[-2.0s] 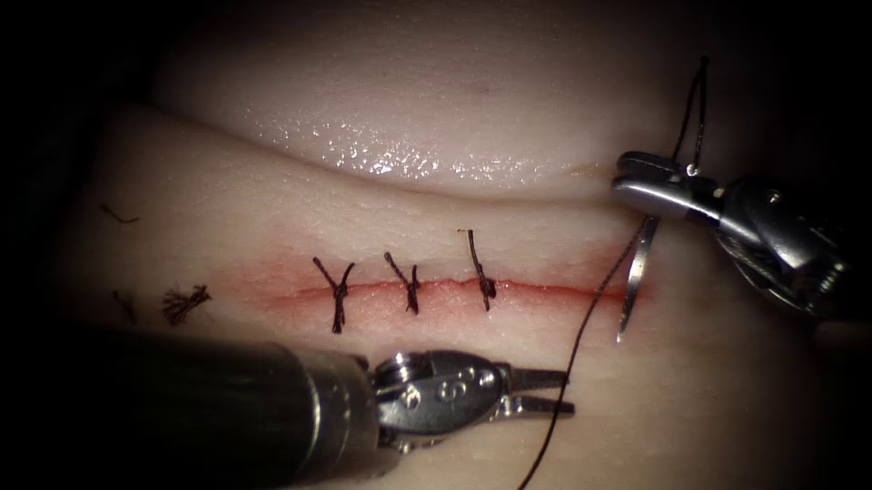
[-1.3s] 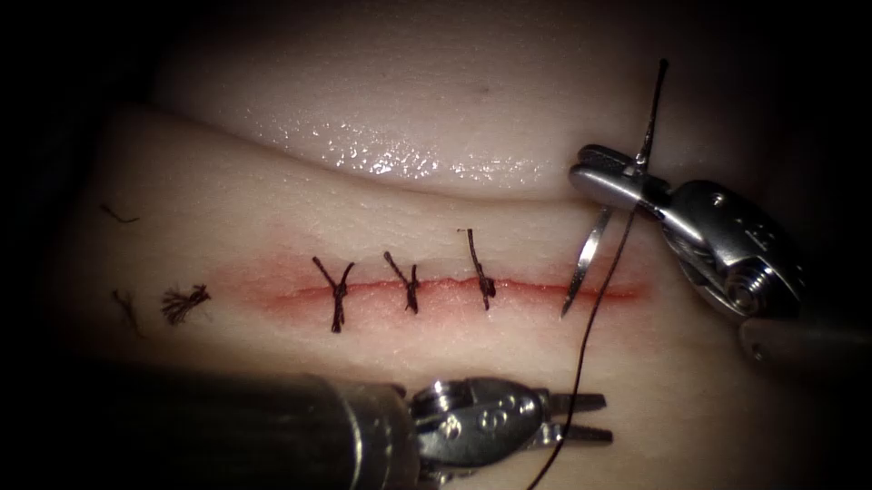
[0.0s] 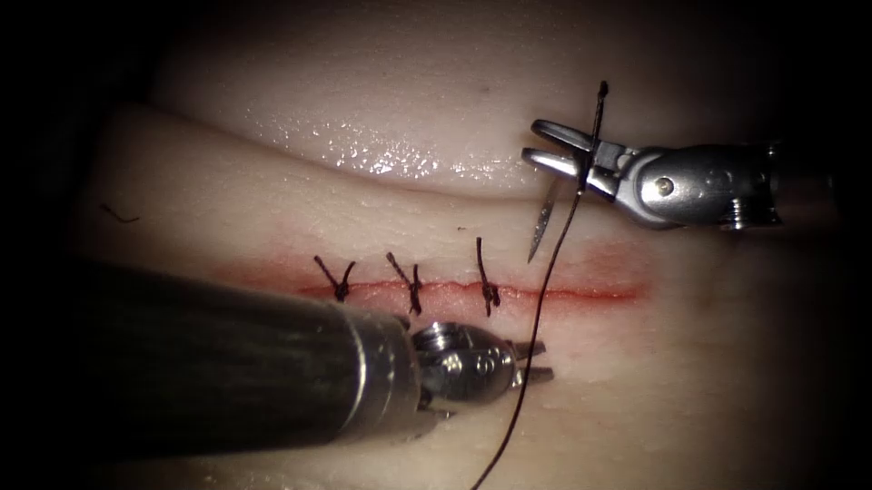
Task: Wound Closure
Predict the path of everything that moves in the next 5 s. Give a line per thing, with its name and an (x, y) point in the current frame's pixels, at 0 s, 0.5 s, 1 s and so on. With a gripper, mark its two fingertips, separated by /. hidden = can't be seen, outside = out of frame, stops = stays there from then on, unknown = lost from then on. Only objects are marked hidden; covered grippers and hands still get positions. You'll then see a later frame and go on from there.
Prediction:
curved suture needle: (561, 199) (562, 202) (559, 212) (549, 231) (533, 275) (531, 293) (526, 312) (522, 313) (535, 301) (538, 289) (541, 278)
black suture thread: (545, 284) (548, 290) (552, 294) (557, 294) (555, 316) (552, 333) (545, 354) (544, 357) (555, 351) (553, 340) (552, 328)
left gripper: (544, 346)/(553, 374) (542, 345)/(552, 375) (542, 343)/(553, 374) (544, 340)/(555, 369) (542, 340)/(553, 369) (533, 343)/(540, 370) (529, 344)/(537, 370) (527, 346)/(535, 370) (533, 348)/(542, 374) (527, 361)/(533, 384) (520, 374)/(525, 393)
right gripper: (533, 125)/(523, 154) (532, 137)/(522, 167) (527, 154)/(518, 183) (515, 177)/(508, 206) (501, 218)/(493, 245) (501, 242)/(493, 268) (489, 268)/(482, 294) (484, 278)/(477, 304) (497, 268)/(492, 294) (498, 252)/(493, 279) (499, 237)/(495, 264)

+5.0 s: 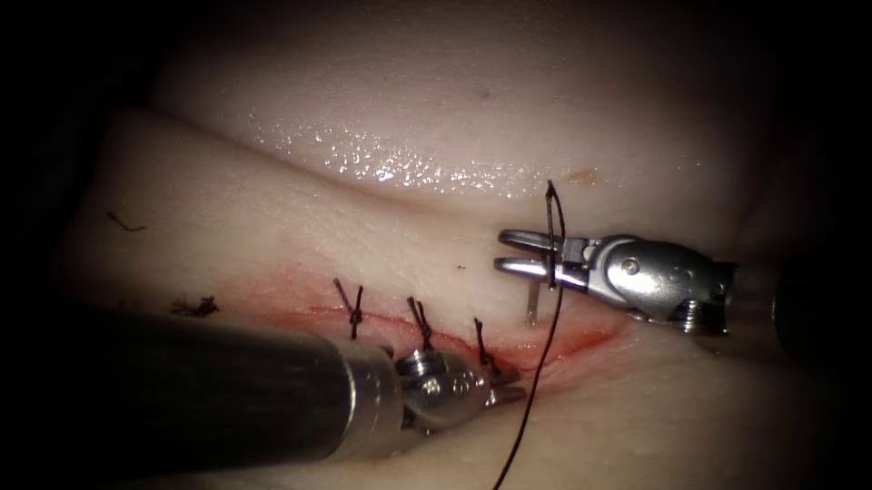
curved suture needle: (541, 278) (535, 272) (535, 253) (541, 260) (525, 302) (525, 354) (546, 339) (548, 319) (546, 306) (547, 301) (551, 294)
black suture thread: (552, 328) (550, 314) (546, 301) (549, 305) (548, 320) (542, 335) (563, 310) (580, 301) (581, 295) (590, 300) (608, 309)
left gripper: (520, 374)/(525, 393) (518, 381)/(523, 399) (516, 382)/(523, 399) (519, 384)/(527, 399) (531, 380)/(534, 395) (501, 381)/(510, 397) (503, 369)/(508, 397) (502, 366)/(507, 397) (503, 368)/(508, 399) (495, 373)/(500, 402) (495, 377)/(500, 406)
right gripper: (499, 237)/(495, 264) (493, 229)/(489, 250) (493, 226)/(492, 238) (497, 238)/(496, 246) (476, 290)/(473, 298) (473, 314)/(470, 324) (495, 270)/(498, 298) (502, 237)/(503, 297) (494, 220)/(489, 292) (486, 206)/(480, 245) (497, 198)/(490, 218)

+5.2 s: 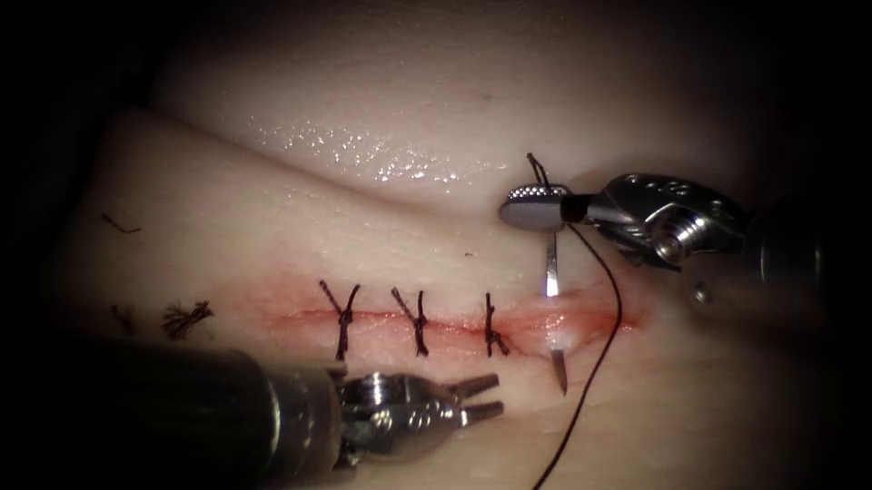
curved suture needle: (553, 290) (566, 326) (548, 317) (546, 305) (546, 302) (549, 300) (548, 302) (533, 324) (543, 351) (593, 317) (612, 293)
black suture thread: (616, 313) (641, 340) (634, 335) (621, 328) (619, 328) (619, 327) (606, 319) (618, 329) (601, 337) (556, 322) (539, 313)
left gripper: (499, 378)/(503, 407) (506, 384)/(511, 412) (520, 358)/(523, 403) (537, 317)/(527, 397) (552, 312)/(542, 411) (564, 310)/(564, 381) (566, 332)/(569, 372) (549, 355)/(549, 379) (556, 386)/(552, 417) (614, 378)/(609, 418) (639, 366)/(635, 406)
right gripper: (505, 197)/(499, 214) (517, 254)/(512, 265) (542, 259)/(538, 289) (609, 246)/(617, 279) (608, 250)/(619, 287) (611, 265)/(622, 304) (615, 274)/(623, 315) (633, 287)/(645, 332) (650, 283)/(664, 349) (657, 275)/(669, 360) (634, 272)/(644, 340)

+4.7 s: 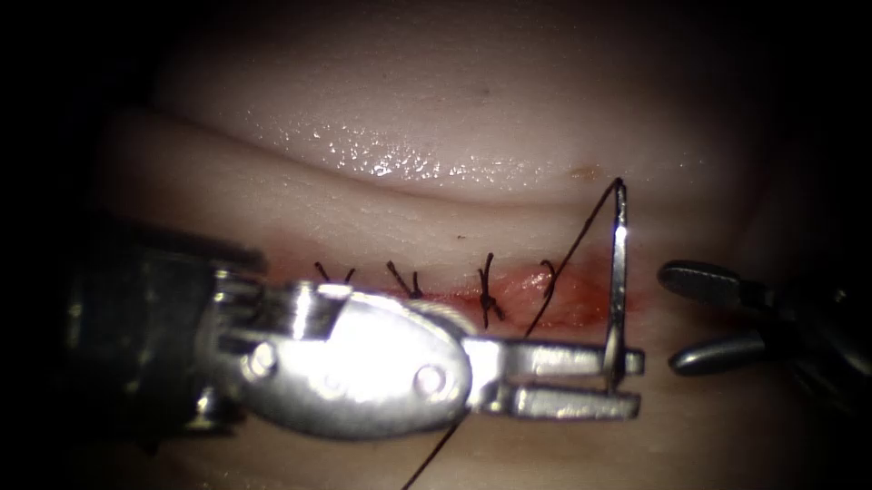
curved suture needle: (617, 289) (608, 296) (599, 303) (589, 307) (592, 302) (571, 281) (545, 255) (553, 260) (578, 257) (595, 237) (574, 237)
black suture thread: (540, 313) (538, 313) (537, 313) (535, 315) (532, 311) (528, 314) (523, 318) (525, 319) (531, 317) (540, 310) (530, 316)
left gripper: (643, 362)/(639, 406) (636, 368)/(632, 406) (629, 374)/(624, 407) (622, 379)/(616, 409) (593, 333)/(588, 448) (544, 326)/(542, 412) (491, 331)/(492, 354) (500, 329)/(500, 340) (533, 323)/(531, 335) (544, 324)/(541, 335) (537, 333)/(534, 344)
right gripper: (659, 275)/(670, 363) (617, 271)/(626, 324) (575, 266)/(581, 284) (554, 281)/(556, 293) (554, 267)/(554, 276) (545, 223)/(541, 234) (532, 173)/(525, 188) (544, 166)/(536, 183) (568, 161)/(560, 180) (594, 135)/(583, 155) (579, 131)/(565, 154)

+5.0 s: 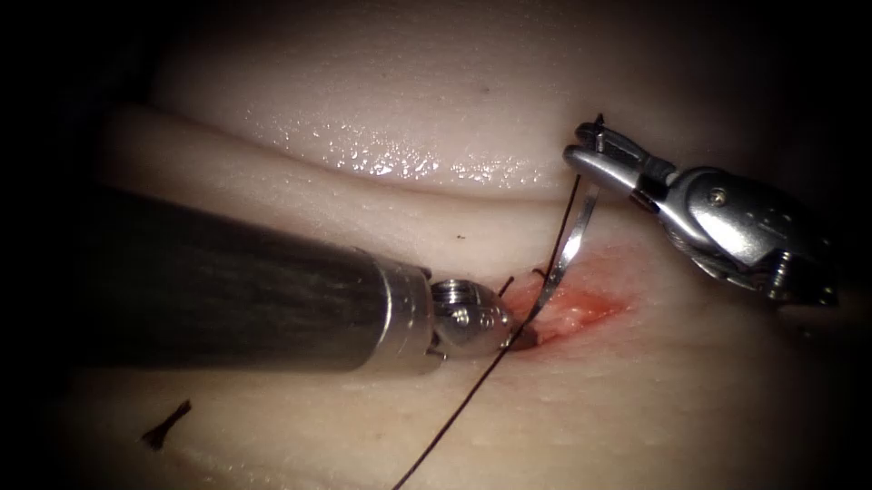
curved suture needle: (574, 237) (560, 244) (546, 250) (532, 269) (518, 287) (524, 300) (526, 304) (531, 307) (538, 310) (543, 309) (545, 304)
black suture thread: (530, 316) (527, 321) (525, 327) (524, 324) (523, 321) (525, 327) (525, 330) (531, 336) (540, 342) (548, 345) (556, 342)
left gripper: (537, 333)/(534, 344) (525, 344)/(522, 355) (514, 354)/(510, 365) (510, 356)/(505, 367) (505, 358)/(500, 369) (505, 362)/(500, 374) (503, 373)/(500, 387) (511, 384)/(509, 398) (521, 395)/(519, 410) (532, 400)/(531, 415) (542, 397)/(542, 412)
right gripper: (579, 131)/(565, 154) (559, 144)/(546, 167) (538, 157)/(527, 180) (514, 180)/(505, 204) (490, 203)/(484, 229) (489, 217)/(481, 243) (488, 222)/(480, 247) (494, 228)/(486, 252) (501, 233)/(495, 258) (509, 235)/(503, 260) (516, 231)/(511, 256)

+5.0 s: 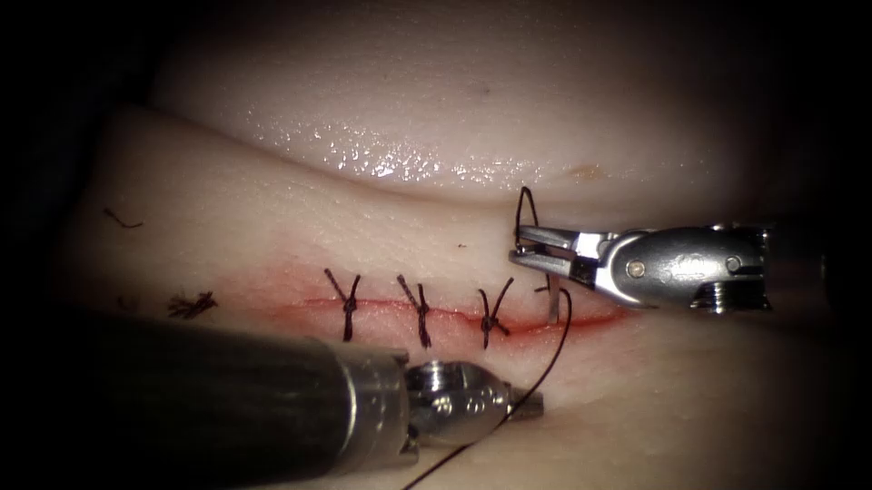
curved suture needle: (545, 304) (548, 293) (554, 283) (555, 279) (547, 286) (543, 292) (547, 284) (552, 277) (558, 274) (563, 270) (563, 268)
black suture thread: (556, 342) (553, 336) (557, 335) (560, 335) (561, 340) (564, 344) (567, 342) (569, 339) (570, 337) (572, 334) (575, 330)
left gripper: (542, 397)/(542, 412) (545, 402)/(544, 416) (546, 403)/(544, 418) (546, 405)/(546, 420) (548, 408)/(548, 423) stops
right gripper: (516, 231)/(511, 256) (525, 218)/(518, 242) (532, 212)/(525, 235) (534, 212)/(526, 235) (521, 224)/(517, 248) (514, 235)/(513, 259) (521, 229)/(520, 253) (530, 221)/(529, 245) (537, 217)/(536, 240) (542, 213)/(543, 236) (543, 210)/(544, 233)

